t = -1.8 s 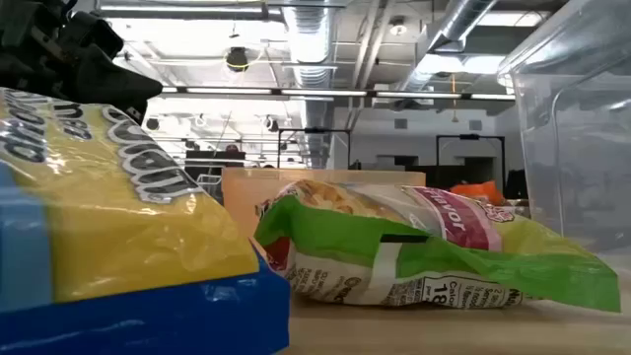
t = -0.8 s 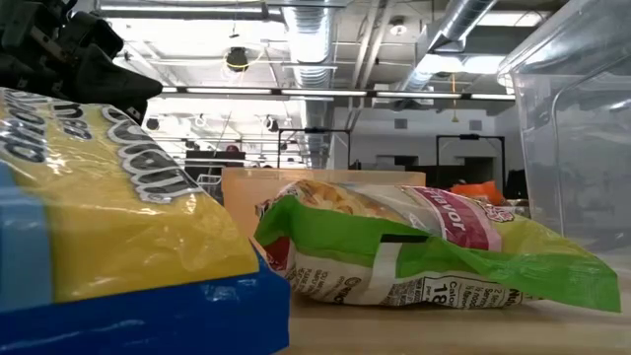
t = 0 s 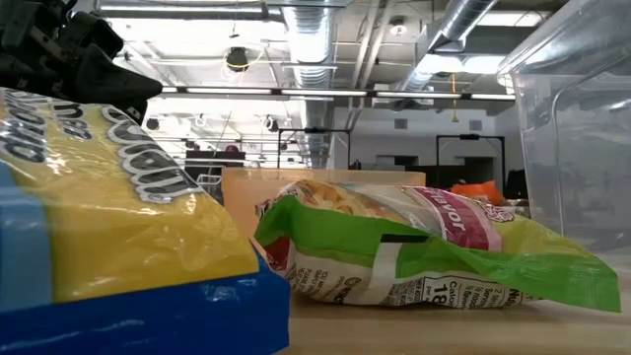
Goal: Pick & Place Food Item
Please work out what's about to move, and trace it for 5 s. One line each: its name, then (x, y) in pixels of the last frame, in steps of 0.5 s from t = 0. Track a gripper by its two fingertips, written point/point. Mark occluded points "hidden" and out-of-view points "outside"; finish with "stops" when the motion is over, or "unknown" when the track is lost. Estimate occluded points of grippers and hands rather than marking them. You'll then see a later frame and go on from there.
robot's left gripper: (161, 91)/(161, 91) (161, 91)/(161, 91) (161, 91)/(161, 91) (161, 91)/(161, 91) (161, 91)/(161, 91) (165, 63)/(164, 62) (168, 19)/(167, 18) (173, 21)/(168, 10) outside outside outside
robot's right gripper: (516, 73)/(516, 73) (516, 73)/(516, 73) (516, 73)/(516, 73) (516, 73)/(516, 73) (515, 74)/(515, 74) (515, 27)/(515, 27) (518, 3)/(518, 3) outside outside outside outside/(481, 7)

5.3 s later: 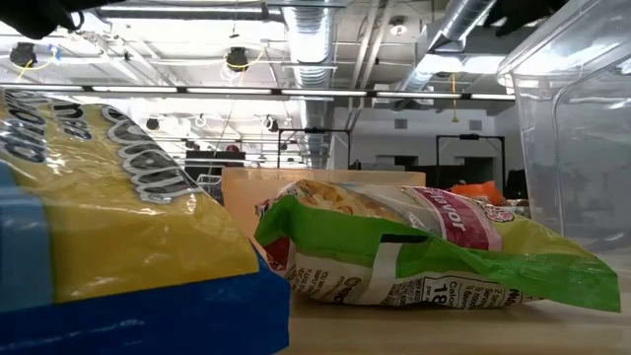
spice jar with tan label: (509, 212) (509, 212) (509, 212) (509, 212) (509, 212) (509, 212) (509, 212) (496, 166) (451, 85) (383, 54) (360, 20)
robot's right gripper: (481, 28)/(493, 36) (481, 98)/(507, 96) (487, 150)/(516, 147) (493, 190)/(528, 195) (497, 206)/(534, 211) (498, 225)/(532, 227) (499, 217)/(524, 219) (481, 163)/(502, 178) (440, 67)/(442, 103) (397, 45)/(394, 85) (380, 10)/(375, 55)

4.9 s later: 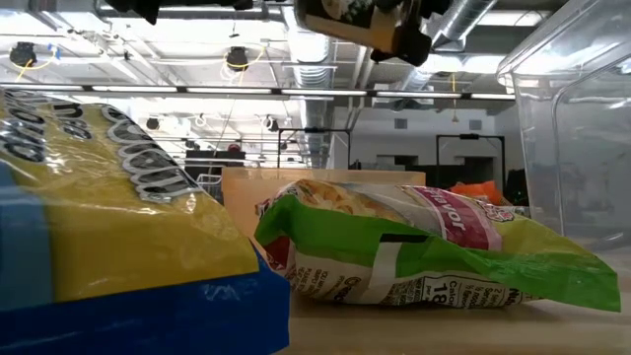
spice jar with tan label: (362, 22) (354, 12) (350, 8) (350, 8) (344, 19) (338, 1) (336, 2) (331, 11) (323, 26) (304, 0) hidden
robot's left gripper: outside outside outside outside outside outside outside outside (305, 12)/(300, 15) outside outside
robot's right gripper: (382, 8)/(376, 54) outside/(363, 42) outside/(358, 38) outside/(358, 39) outside/(351, 40) outside/(343, 1) outside/(341, 14) outside/(331, 0) outside outside outside

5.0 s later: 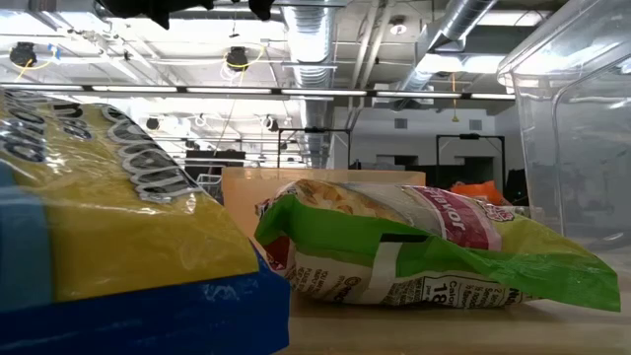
spice jar with tan label: hidden hidden hidden (352, 12) (366, 197) stops
peach plastic bin: (323, 215) (323, 215) (323, 215) (323, 215) (335, 216) stops
robot's left gripper: outside outside outside (298, 40)/(300, 32) (279, 51)/(280, 51) stops
robot's right gripper: outside outside outside outside outside outside outside outside outside (426, 56)/(427, 57) (408, 43)/(409, 45)

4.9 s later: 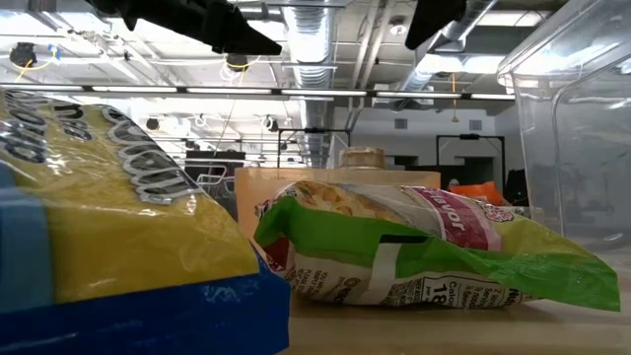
robot's right gripper: (408, 43)/(409, 45) (408, 43)/(409, 45) (416, 52)/(417, 54) (430, 74)/(440, 78) (452, 153)/(467, 146) (455, 183)/(470, 178) (456, 191)/(470, 187) (455, 203)/(466, 196) (455, 175)/(456, 174) (455, 194)/(466, 188) (460, 198)/(464, 194)

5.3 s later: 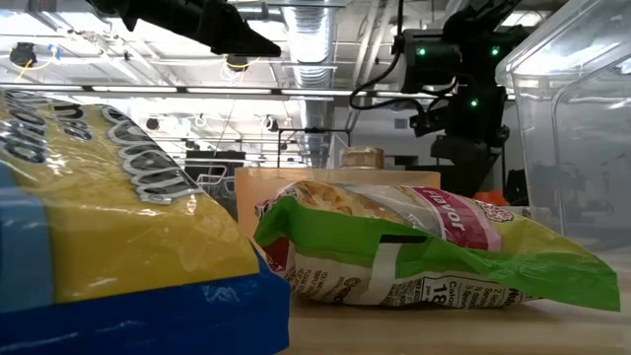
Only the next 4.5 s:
orange noodle packet: (474, 208) (468, 189) (481, 180) (494, 122) (512, 28) (545, 3) hidden hidden hidden hidden
robot's left gripper: (280, 53)/(279, 52) (280, 53)/(279, 52) (280, 54)/(278, 53) (280, 55)/(278, 55) (281, 50)/(280, 50) (282, 45)/(281, 47) (278, 50)/(280, 55) (278, 39)/(282, 47) (281, 29)/(284, 35) (281, 28)/(284, 34)
robot's right gripper: (464, 196)/(465, 195) (465, 154)/(465, 154) (475, 140)/(475, 140) (489, 70)/(489, 70) outside outside outside outside outside outside

